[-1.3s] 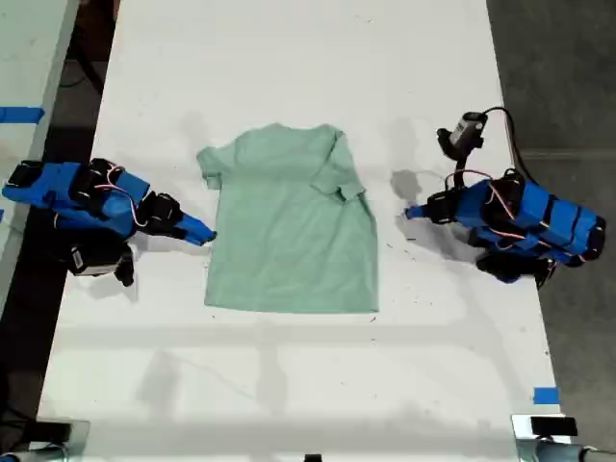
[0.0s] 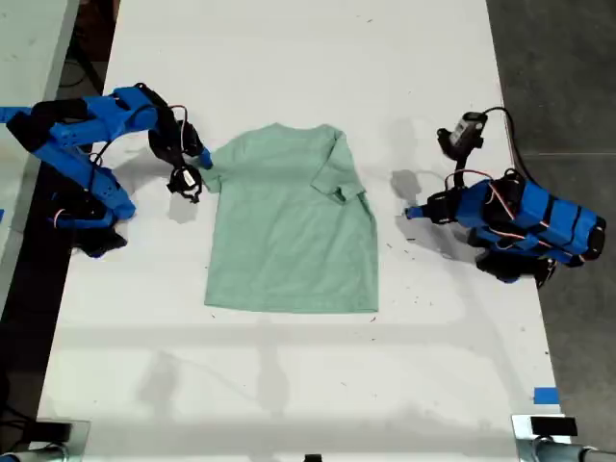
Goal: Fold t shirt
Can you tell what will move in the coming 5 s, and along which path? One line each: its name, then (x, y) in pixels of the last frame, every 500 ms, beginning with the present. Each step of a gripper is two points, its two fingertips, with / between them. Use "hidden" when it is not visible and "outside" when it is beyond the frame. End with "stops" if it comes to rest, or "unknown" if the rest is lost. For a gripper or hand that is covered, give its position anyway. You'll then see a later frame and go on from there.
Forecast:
robot's left gripper: (200, 154)/(214, 152) (201, 160)/(202, 160) (253, 149)/(254, 149) (293, 176)/(301, 175) (264, 144)/(266, 144) (206, 177)/(206, 177) (214, 191)/(214, 191) (212, 182)/(212, 182) stops

